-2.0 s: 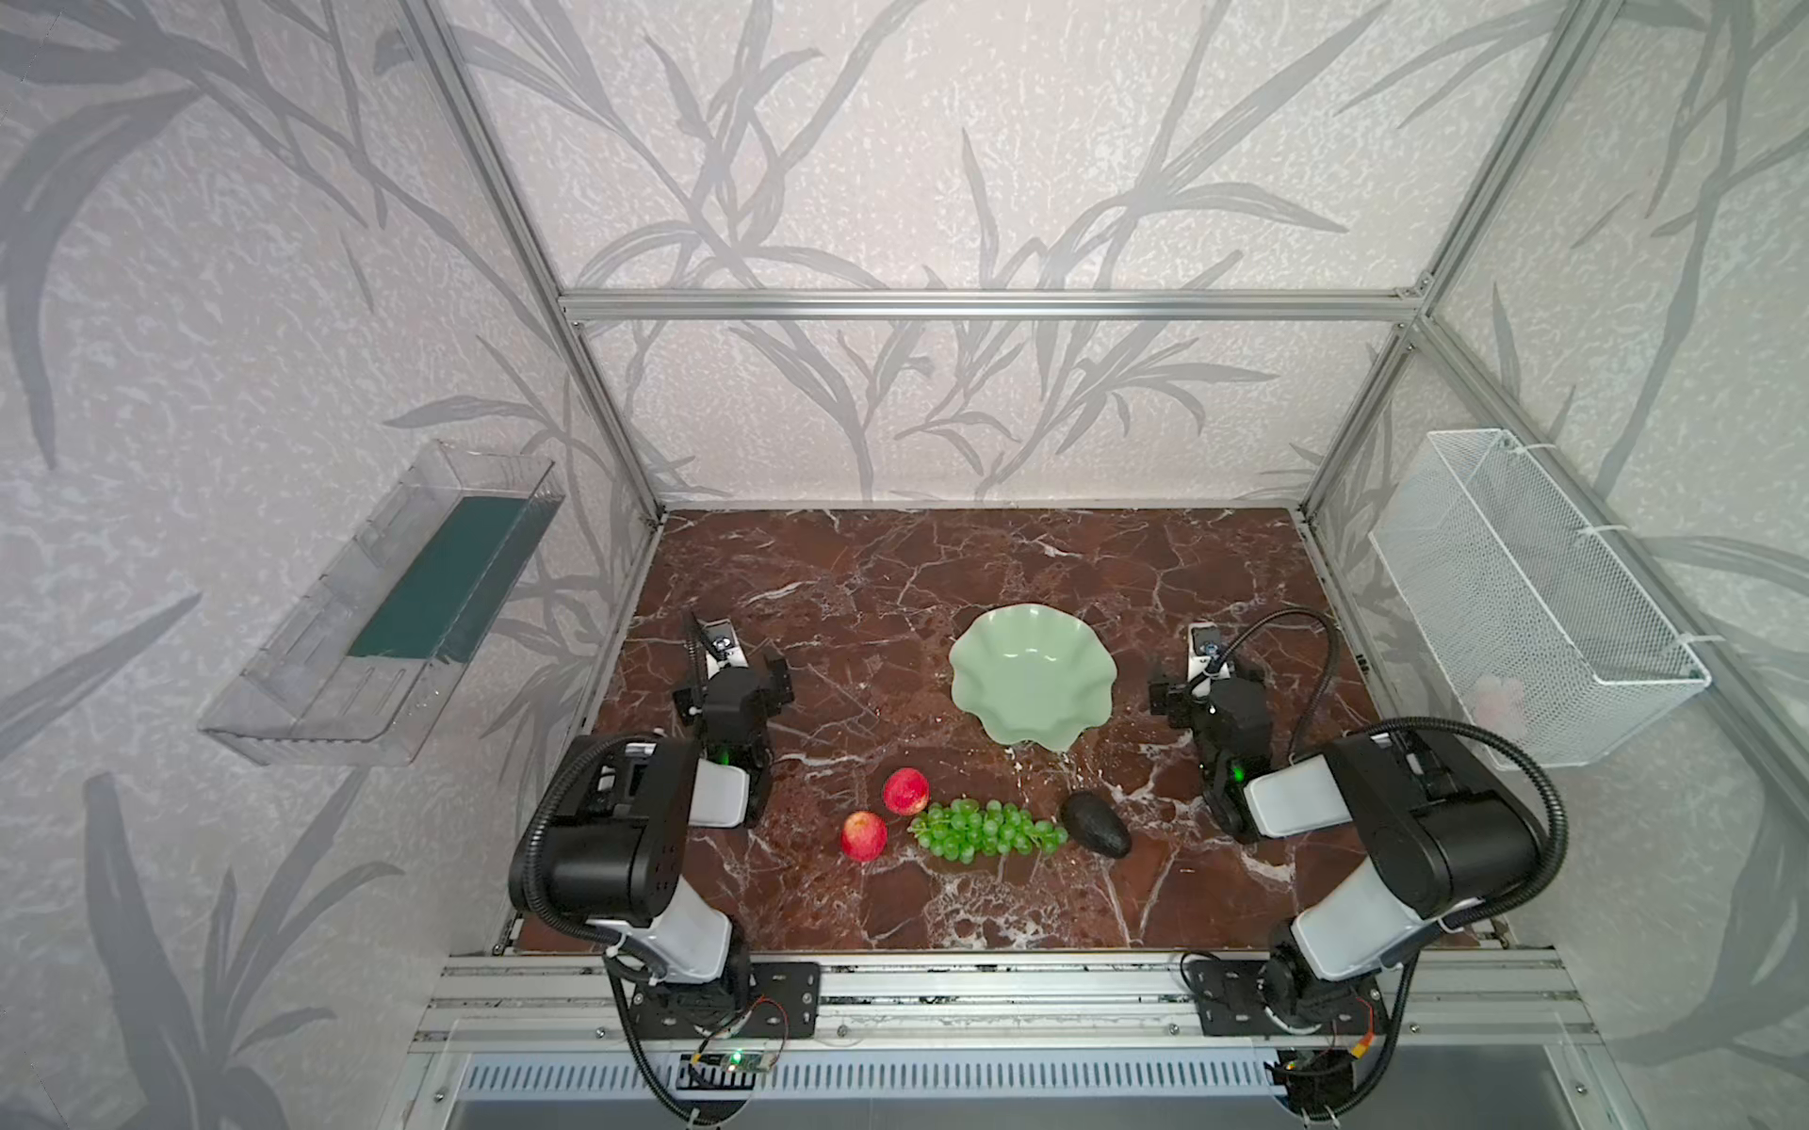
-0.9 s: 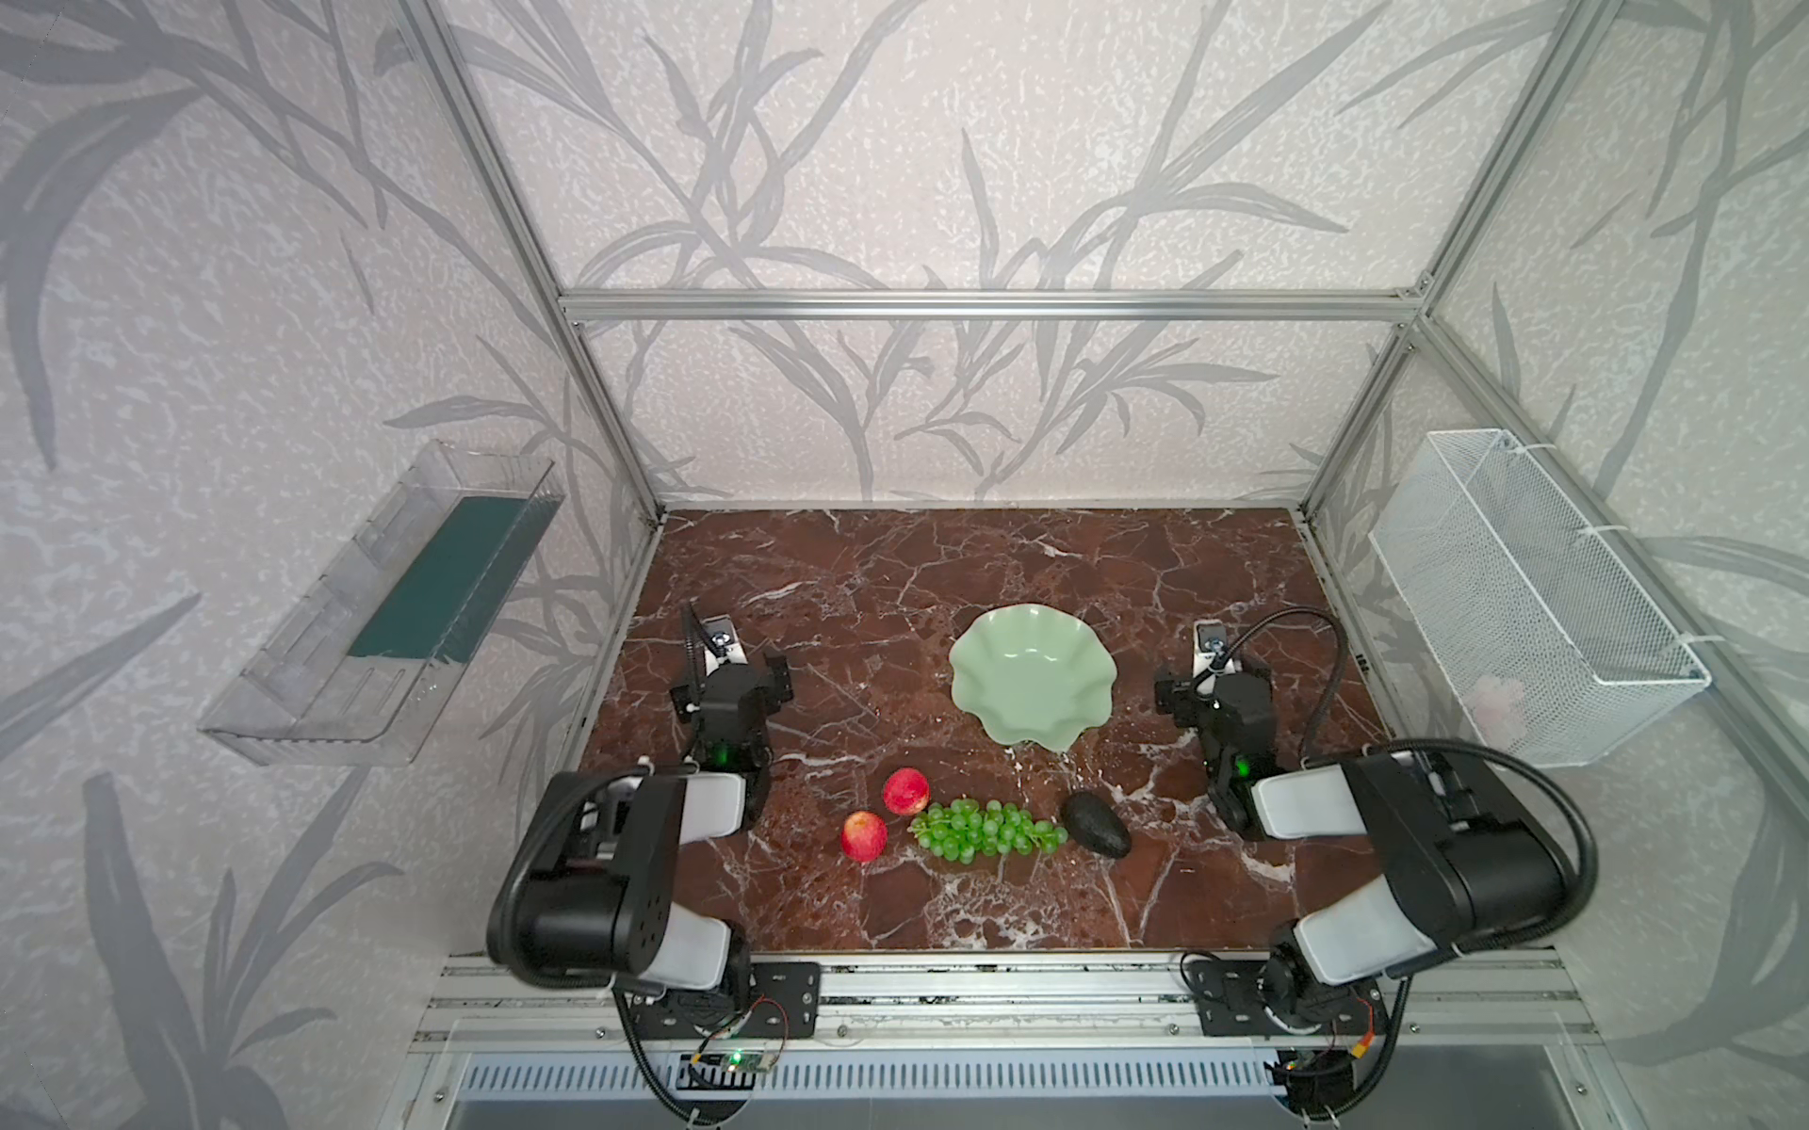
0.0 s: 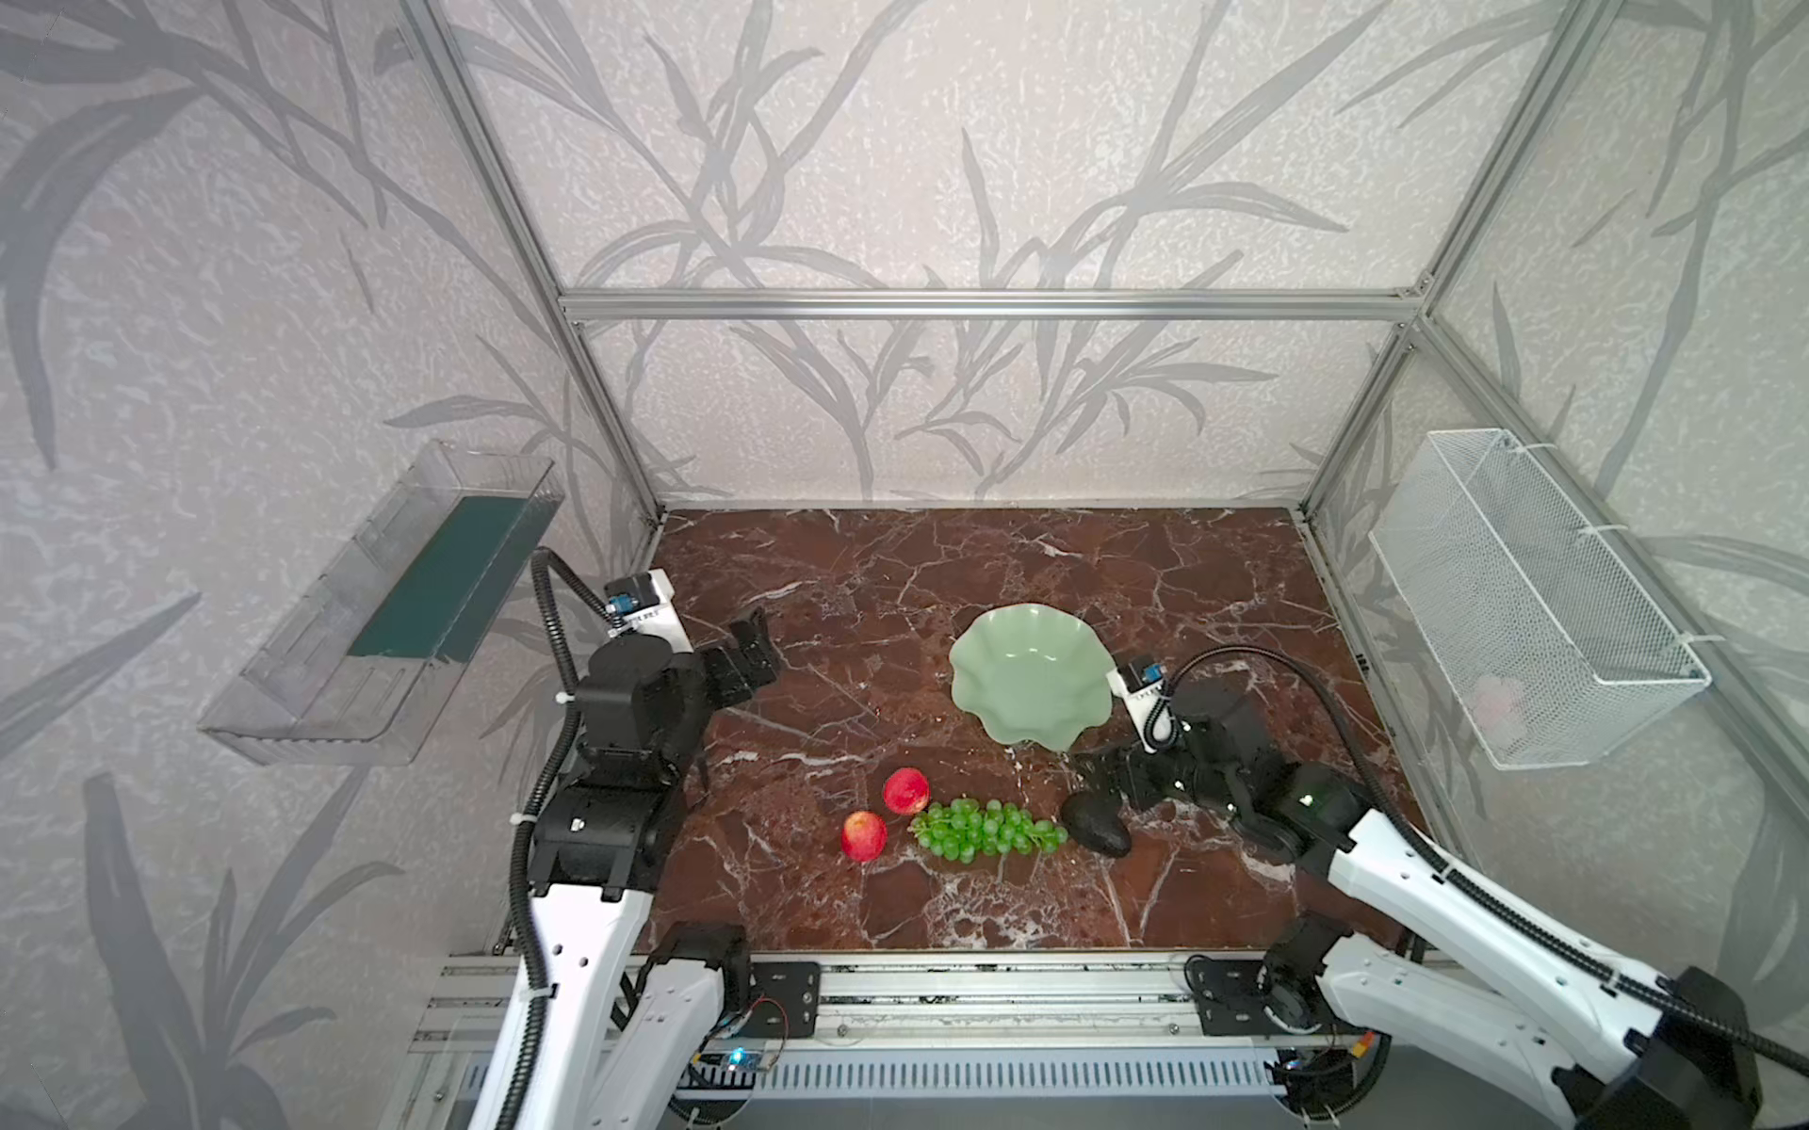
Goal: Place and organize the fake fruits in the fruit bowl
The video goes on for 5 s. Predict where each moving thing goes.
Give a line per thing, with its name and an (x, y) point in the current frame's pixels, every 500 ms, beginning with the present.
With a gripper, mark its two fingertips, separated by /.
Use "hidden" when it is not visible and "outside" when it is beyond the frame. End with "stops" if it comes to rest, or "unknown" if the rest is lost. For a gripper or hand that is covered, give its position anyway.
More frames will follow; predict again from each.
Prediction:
dark avocado: (1094, 822) (1094, 823) (1094, 825) (1087, 755) (1040, 676) (1023, 667) stops
robot's left gripper: (685, 637)/(761, 614) (692, 662)/(770, 647) (692, 665)/(770, 650) (694, 669)/(772, 653) (697, 670)/(773, 654) (698, 673)/(774, 657) (703, 678)/(775, 658) (774, 739)/(827, 718) (839, 803)/(894, 793) (841, 830)/(893, 821) (851, 821)/(882, 816)
robot's right gripper: (1071, 761)/(1122, 732) (1066, 830)/(1114, 801) (1070, 835)/(1100, 819) (1076, 771)/(1109, 754) (1018, 665)/(1049, 651) (1008, 674)/(1037, 662) (999, 668)/(1038, 653) (1025, 638)/(1085, 622) (1050, 651)/(1111, 640) stops

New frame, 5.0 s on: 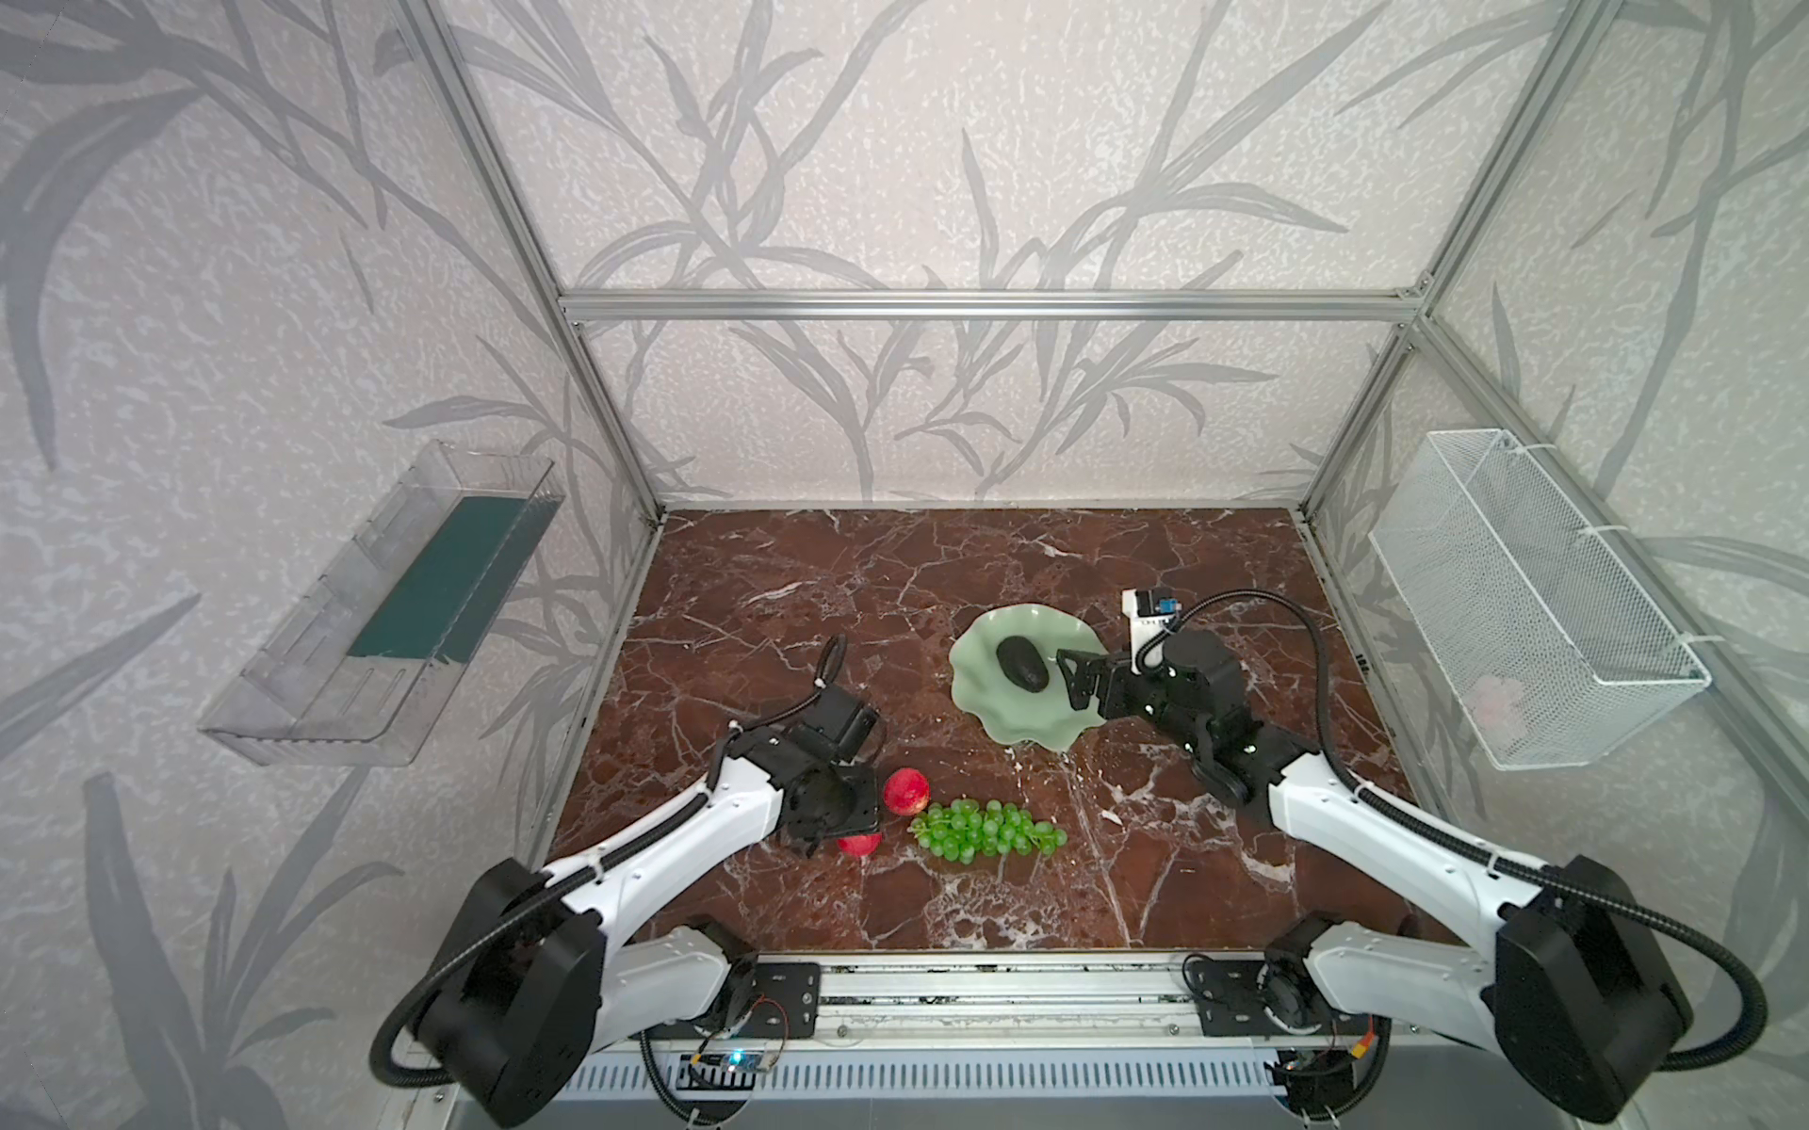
red-yellow apple: (859, 833) (919, 686) (998, 667) (1004, 689) (1007, 701) (1012, 703) hidden (1012, 703) stops
red apple: (904, 791) (904, 791) (904, 791) (904, 791) (904, 791) (904, 791) (904, 791) (904, 791) (937, 758) (1018, 675) hidden
robot's left gripper: (851, 821)/(882, 816) (909, 672)/(938, 670) (993, 652)/(1021, 654) (1003, 682)/(1031, 686) (994, 677)/(1039, 682) (805, 624)/(885, 617) (659, 747)/(728, 705) (663, 752)/(734, 710) (663, 752)/(734, 710) (672, 745)/(743, 706) (698, 733)/(770, 699)
robot's right gripper: (1060, 652)/(1119, 645) (1066, 650)/(1126, 644) (1092, 653)/(1153, 647) (1099, 659)/(1160, 654) (1099, 664)/(1161, 657) (980, 712)/(1032, 679) (893, 782)/(939, 739) (878, 817)/(915, 781) (873, 805)/(898, 782) (972, 675)/(1000, 662) (1043, 682)/(1074, 673)

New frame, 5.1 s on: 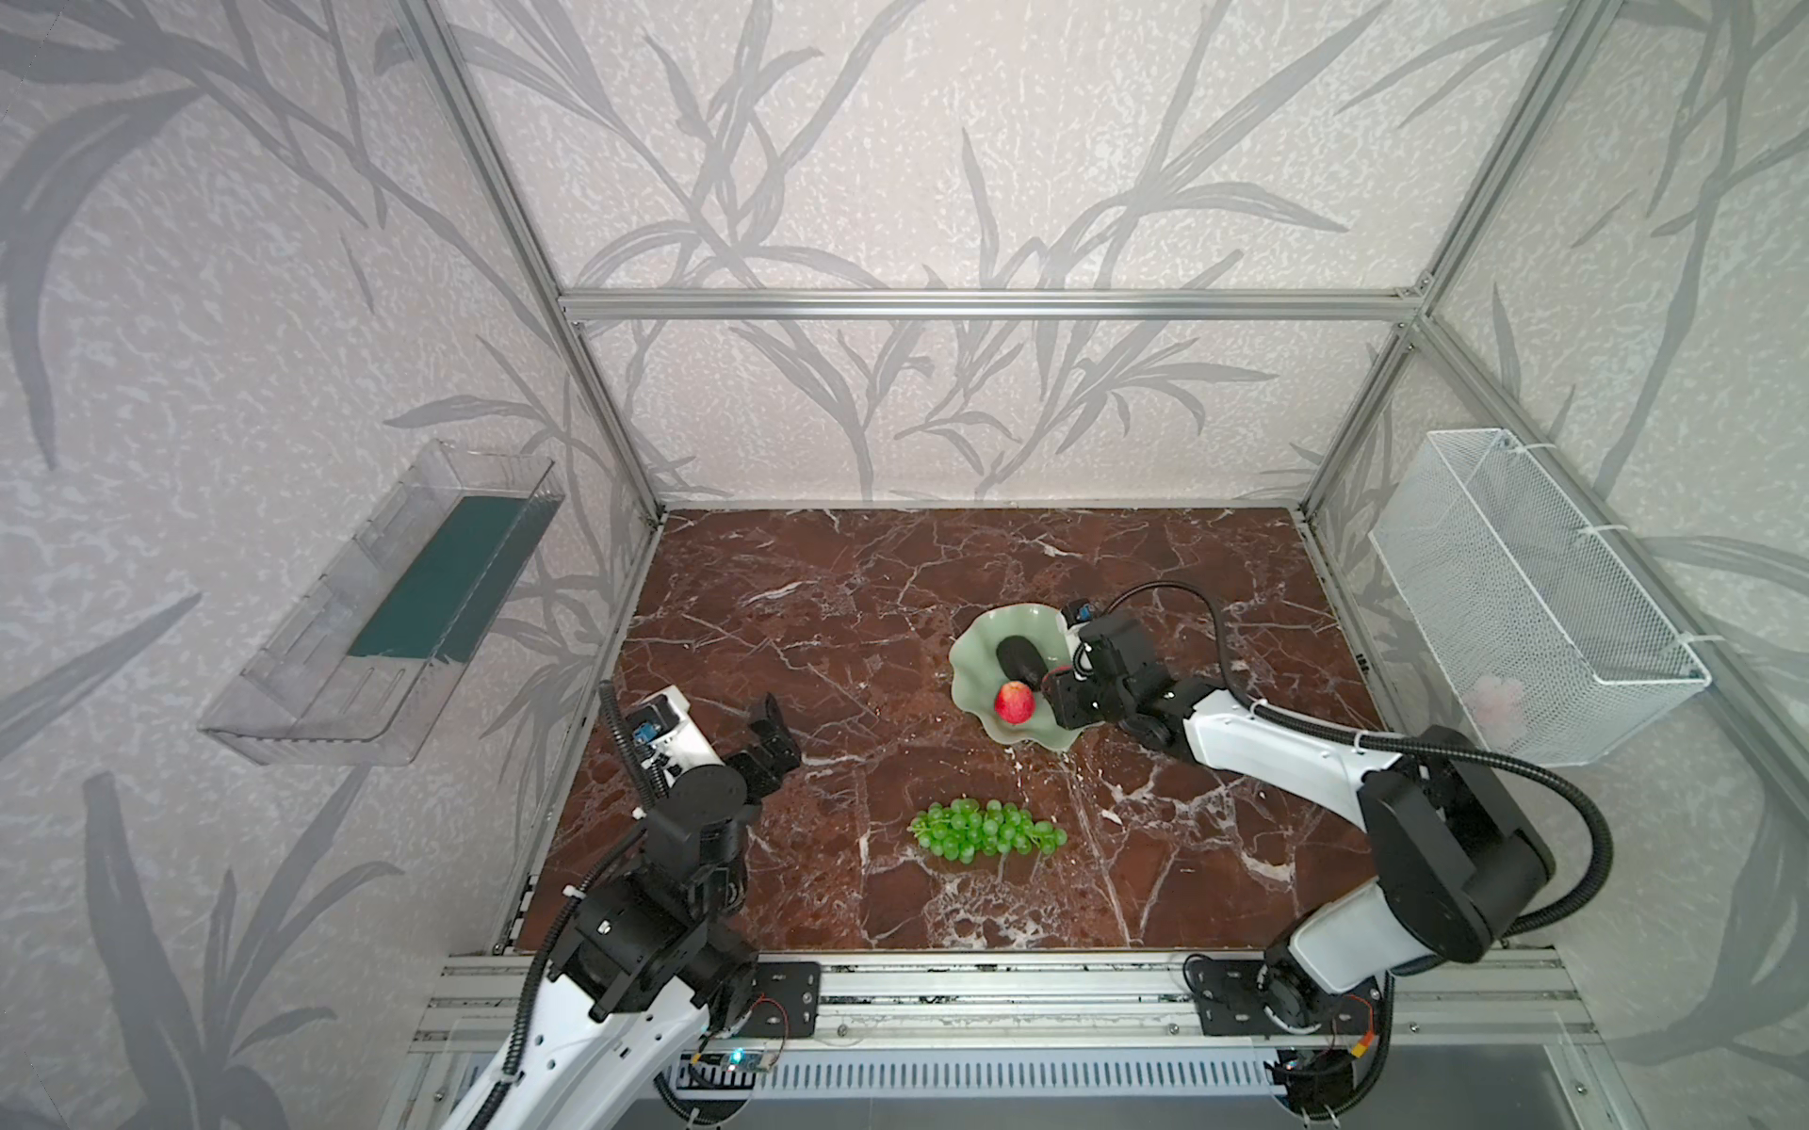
green grape bunch: (984, 831) (984, 831) (984, 831) (984, 831) (983, 830) (978, 825) (972, 803) (981, 759) (1043, 655) (1065, 656) (1063, 661)
robot's right gripper: (1044, 687)/(1074, 679) (1039, 687)/(1082, 675) (1000, 743)/(1040, 702) (958, 835)/(975, 771) (943, 859)/(958, 798) (939, 849)/(951, 805) (938, 825)/(945, 804) (954, 755)/(963, 739) (1027, 633)/(1041, 625) (1038, 641)/(1056, 633) (1022, 645)/(1065, 627)

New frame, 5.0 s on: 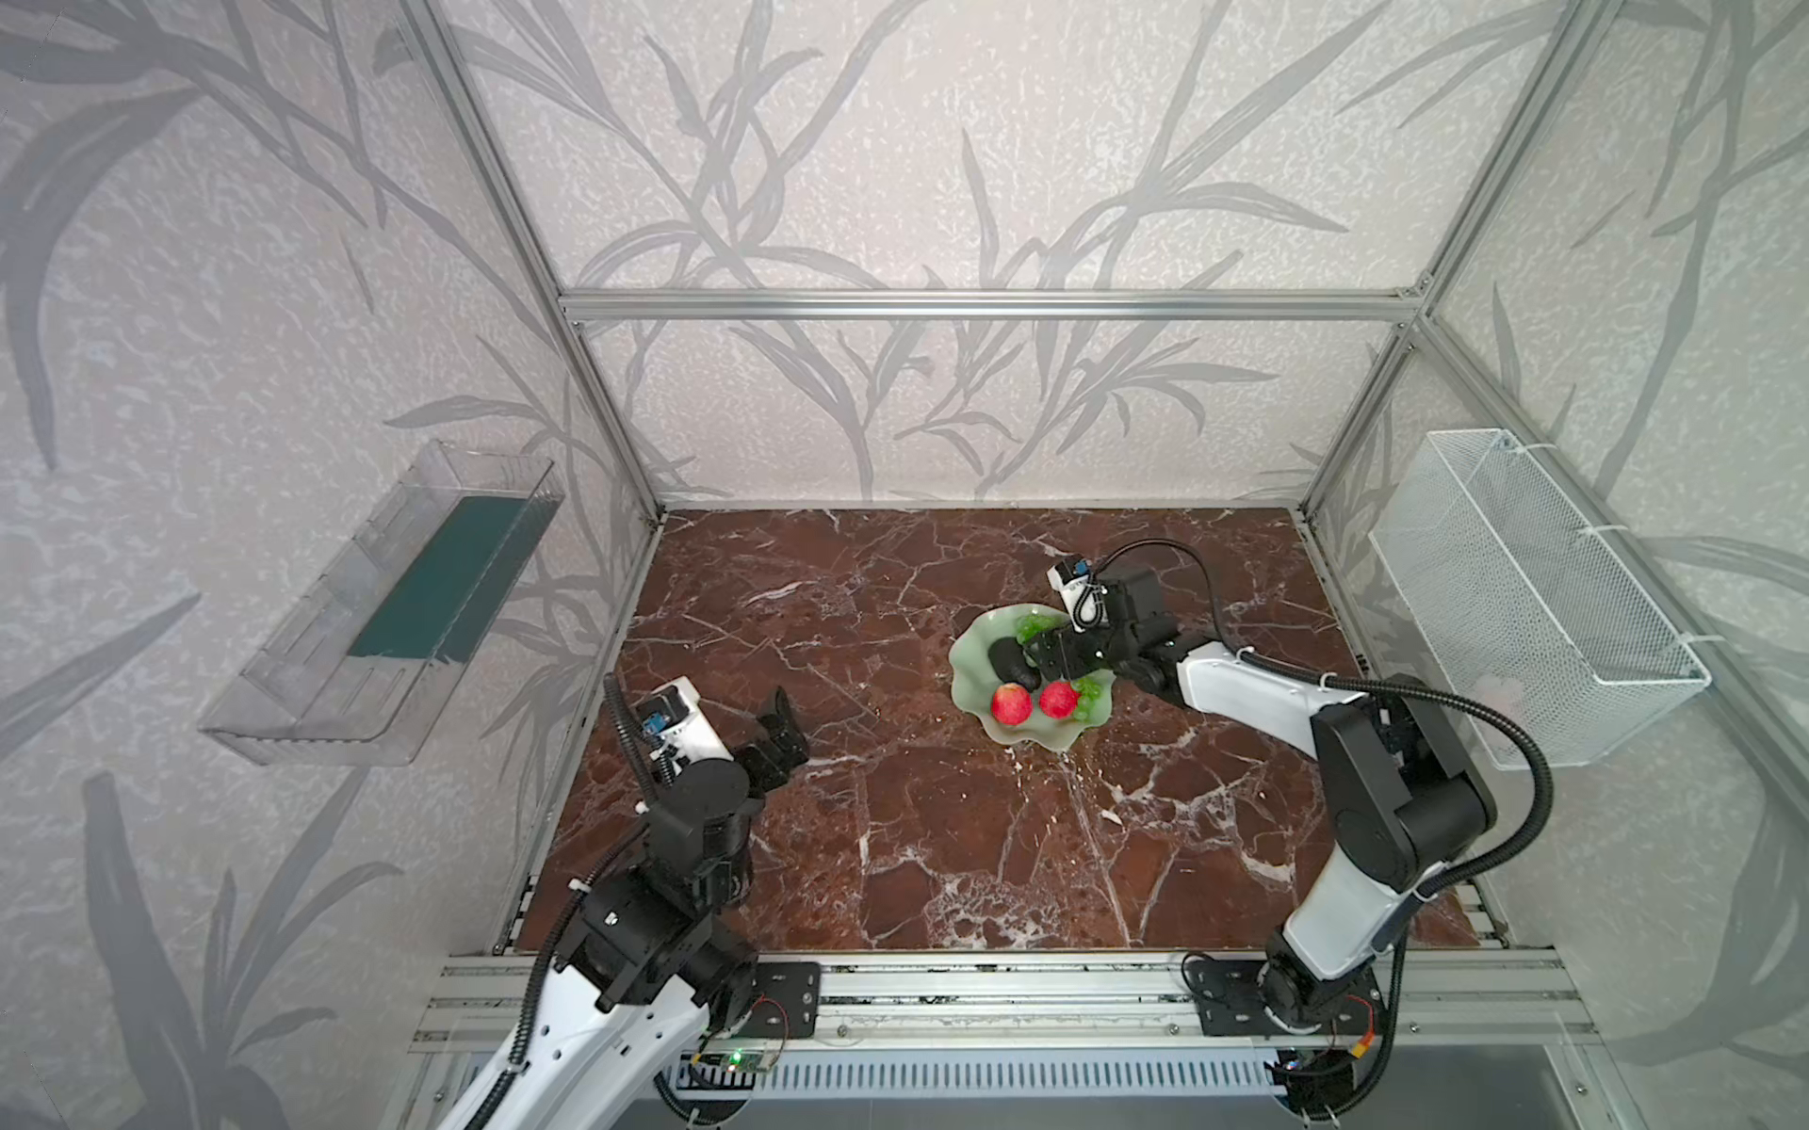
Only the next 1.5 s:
robot's left gripper: (710, 722)/(782, 692) (715, 689)/(795, 666) (679, 692)/(753, 668) (694, 678)/(762, 661)
robot's right gripper: (1023, 645)/(1065, 628) (1056, 639)/(1113, 618) (1162, 670)/(1235, 665) (1168, 663)/(1238, 659)

